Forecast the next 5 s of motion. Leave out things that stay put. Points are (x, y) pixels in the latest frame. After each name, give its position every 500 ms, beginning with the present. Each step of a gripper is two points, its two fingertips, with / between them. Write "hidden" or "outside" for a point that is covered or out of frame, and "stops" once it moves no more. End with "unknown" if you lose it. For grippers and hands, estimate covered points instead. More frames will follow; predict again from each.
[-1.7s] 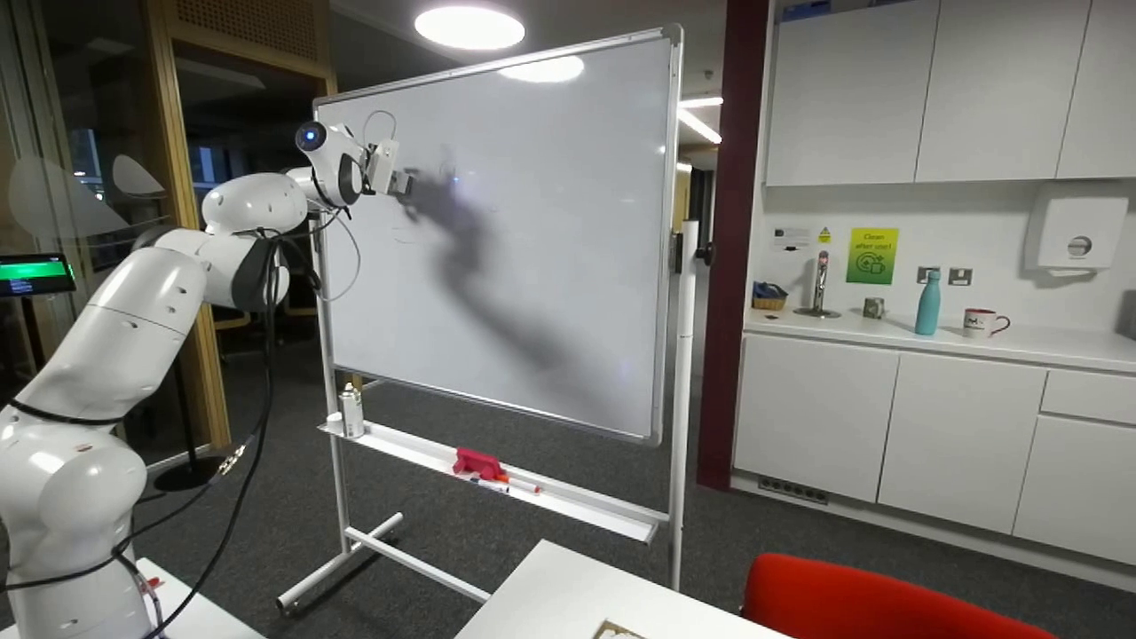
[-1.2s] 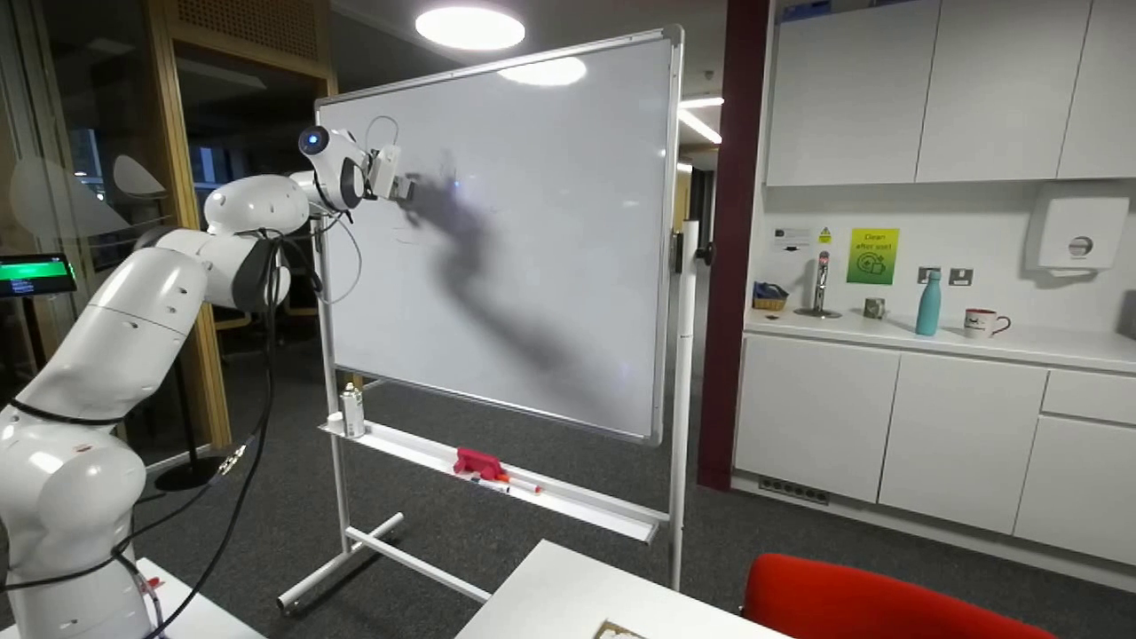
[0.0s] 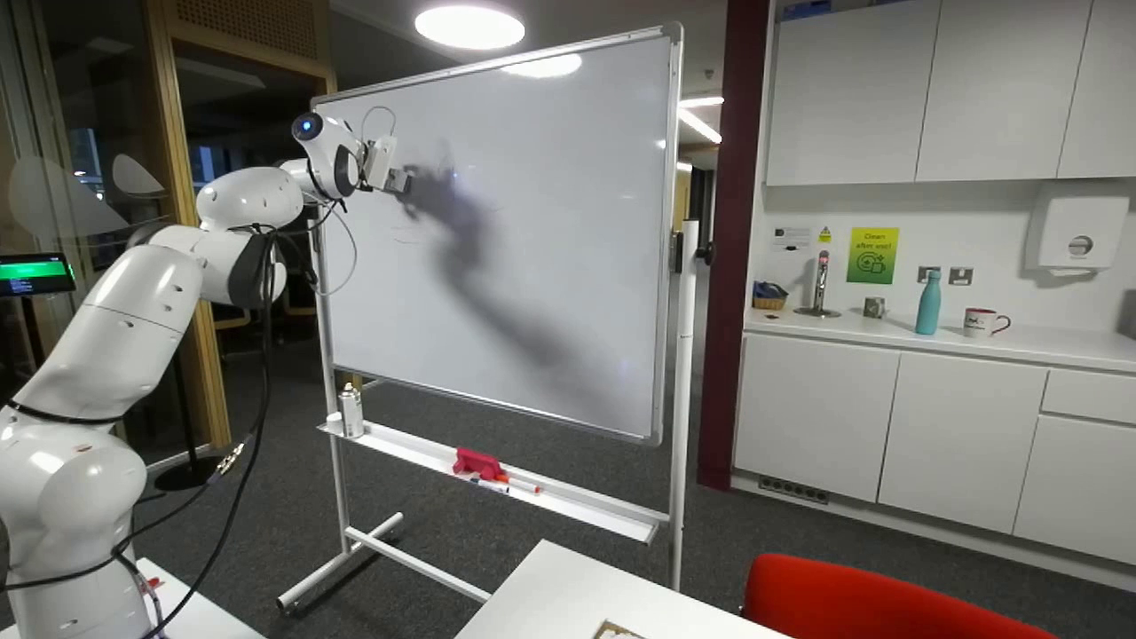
grey whiteboard eraser: (399, 179) (405, 164) (409, 172) (413, 187) (416, 205) (407, 202) (401, 199) (398, 197) (399, 189) (399, 182) (403, 166)
gripper: (387, 168)/(382, 186) (394, 144)/(389, 163) (396, 159)/(391, 177) (402, 174)/(397, 191) (409, 196)/(402, 213) (404, 195)/(397, 211) (383, 182)/(375, 198) (388, 186)/(380, 202) (393, 176)/(383, 192) (396, 166)/(384, 179) (404, 147)/(392, 160)

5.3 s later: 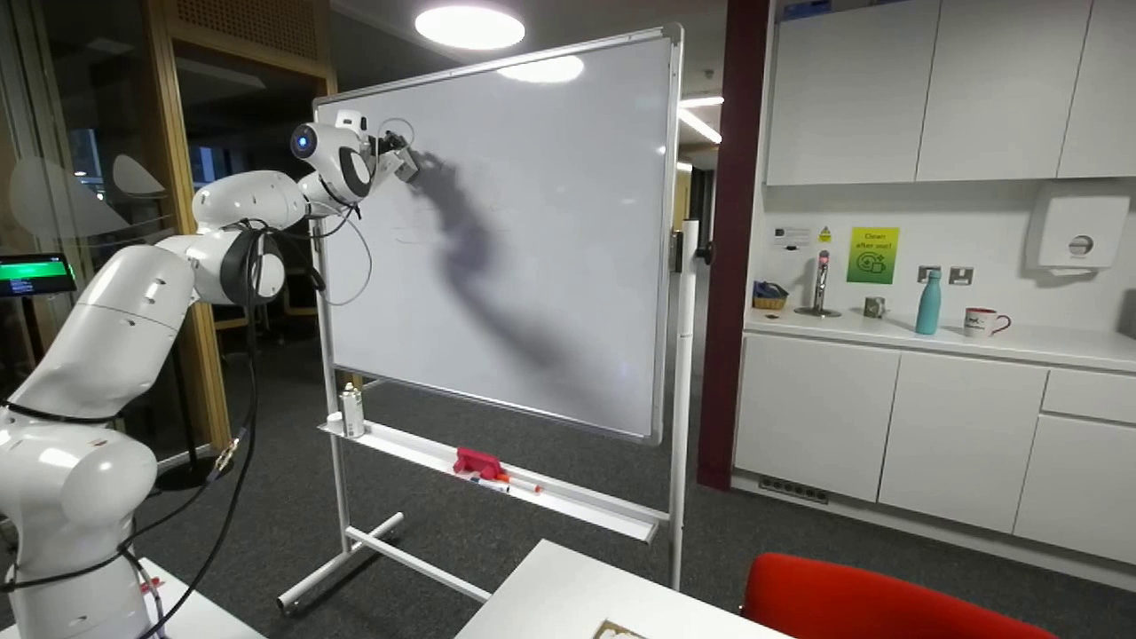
grey whiteboard eraser: (403, 163) (405, 165) (405, 164) (402, 166) (404, 166) (410, 164) (418, 163) (426, 162) (420, 176) (413, 190) (423, 181)
gripper: (402, 147)/(390, 159) (404, 147)/(391, 158) (404, 147)/(391, 157) (402, 156)/(388, 165) (401, 161)/(386, 168) (405, 161)/(390, 168) (417, 167)/(403, 175) (428, 156)/(415, 164) (419, 171)/(404, 179) (407, 184)/(392, 193) (420, 167)/(405, 177)

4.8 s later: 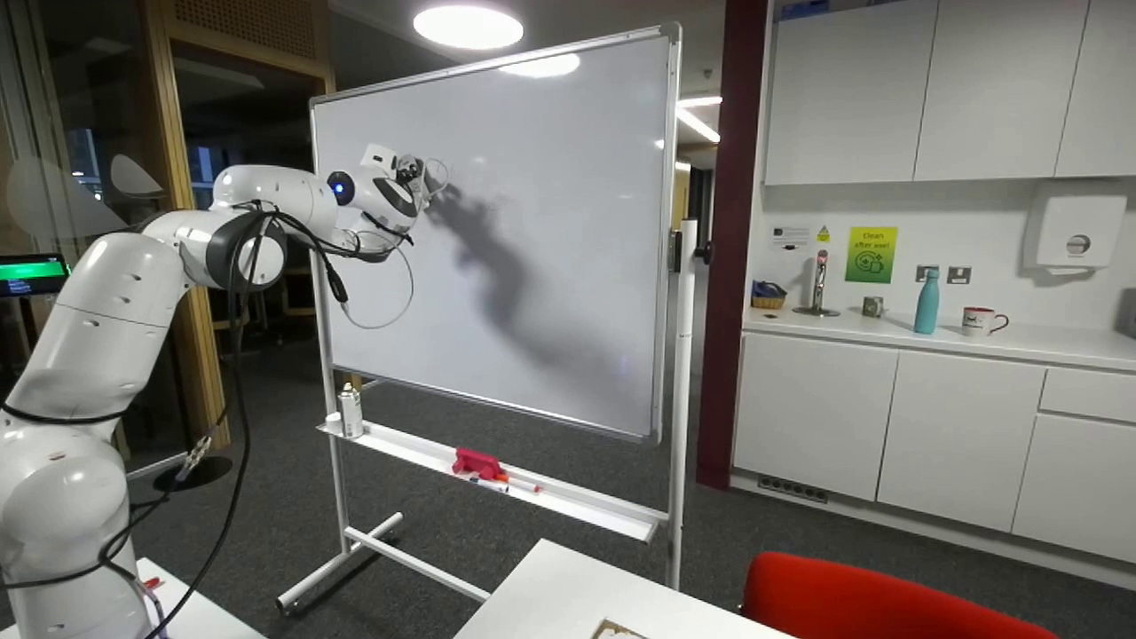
grey whiteboard eraser: (419, 185) (429, 176) (441, 165) (460, 150) (472, 138) (453, 159) (432, 188) (419, 219) (420, 231) (424, 228) (434, 211)
gripper: (417, 174)/(401, 183) (427, 161)/(412, 170) (435, 158)/(419, 167) (459, 141)/(443, 148) (474, 131)/(457, 137) (455, 142)/(440, 151) (425, 179)/(411, 190) (414, 209)/(401, 222) (412, 222)/(399, 234) (417, 218)/(404, 230) (425, 205)/(412, 218)

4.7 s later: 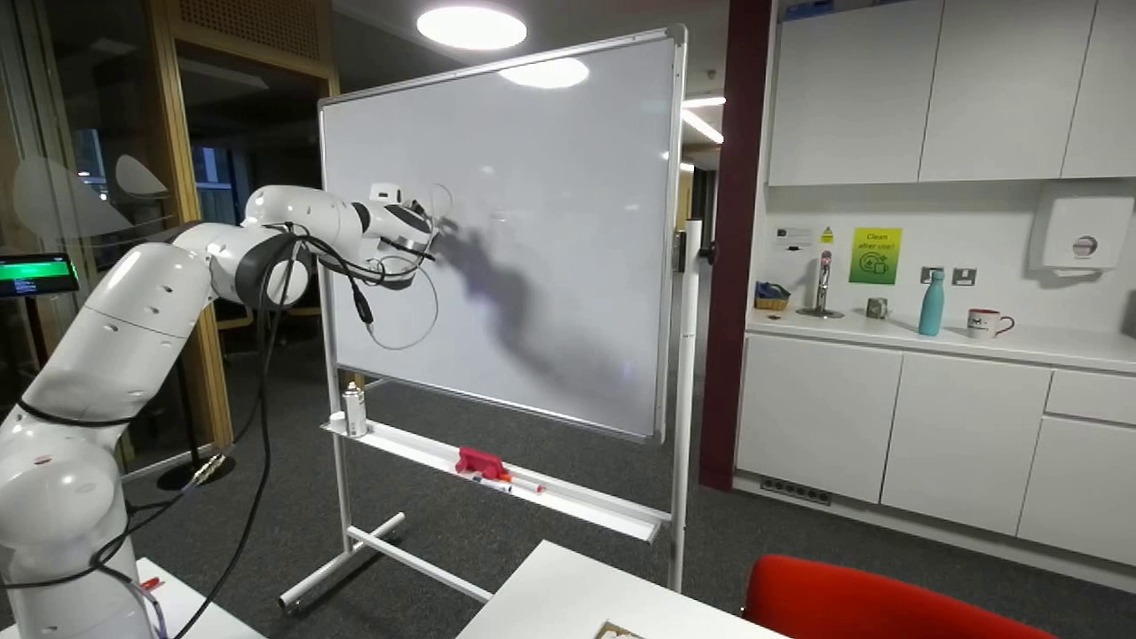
grey whiteboard eraser: (426, 227) (437, 203) (449, 180) (461, 163) (473, 145) (461, 155) (440, 170) (417, 195) (401, 221) (402, 233) (403, 244)
gripper: (419, 214)/(406, 227) (429, 197)/(416, 210) (448, 164)/(435, 178) (476, 129)/(465, 144) (478, 128)/(467, 143) (461, 140)/(452, 155) (434, 155)/(426, 171) (410, 176)/(402, 192) (388, 225)/(377, 239) (392, 259)/(379, 271) (397, 243)/(383, 255)

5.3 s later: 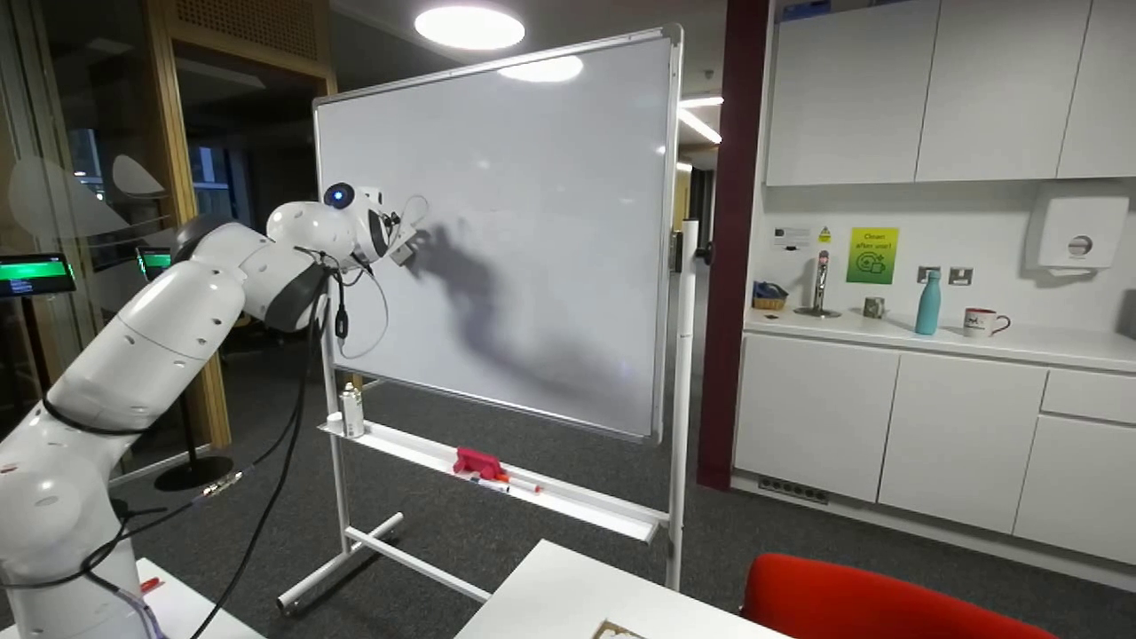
grey whiteboard eraser: (403, 250) (411, 216) (418, 183) (424, 155) (426, 135) (422, 136) (417, 136) (410, 141) (391, 160) (379, 179) (366, 199)
gripper: (398, 235)/(384, 247) (402, 209)/(389, 221) (416, 164)/(403, 177) (424, 140)/(411, 151) (427, 127)/(413, 135) (430, 124)/(415, 129) (428, 126)/(412, 130) (412, 133)/(397, 138) (389, 153)/(374, 159) (364, 181)/(348, 189) (365, 189)/(348, 198)

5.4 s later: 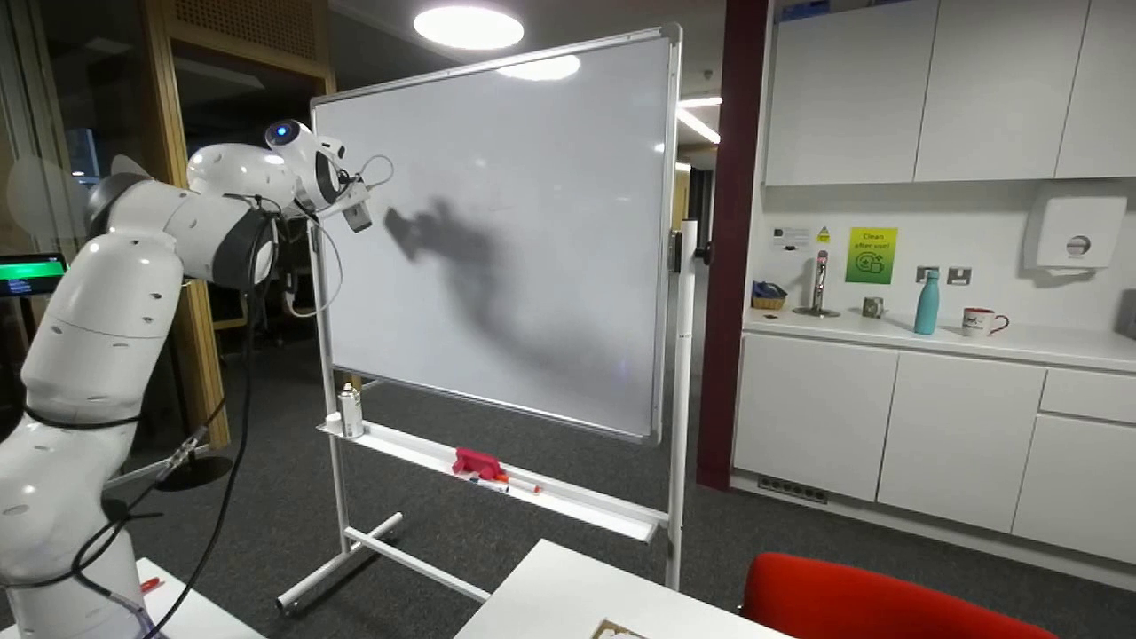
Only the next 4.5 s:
grey whiteboard eraser: (357, 215) (353, 205) (362, 194) (376, 189) (391, 192) (408, 189) (429, 175) (436, 174) (447, 176) (464, 171)
gripper: (363, 199)/(345, 208) (361, 191)/(342, 200) (374, 183)/(355, 191) (384, 178)/(364, 184) (398, 188)/(379, 193) (416, 182)/(401, 186) (436, 167)/(424, 170) (442, 165)/(430, 168) (452, 171)/(440, 174) (470, 162)/(458, 164)

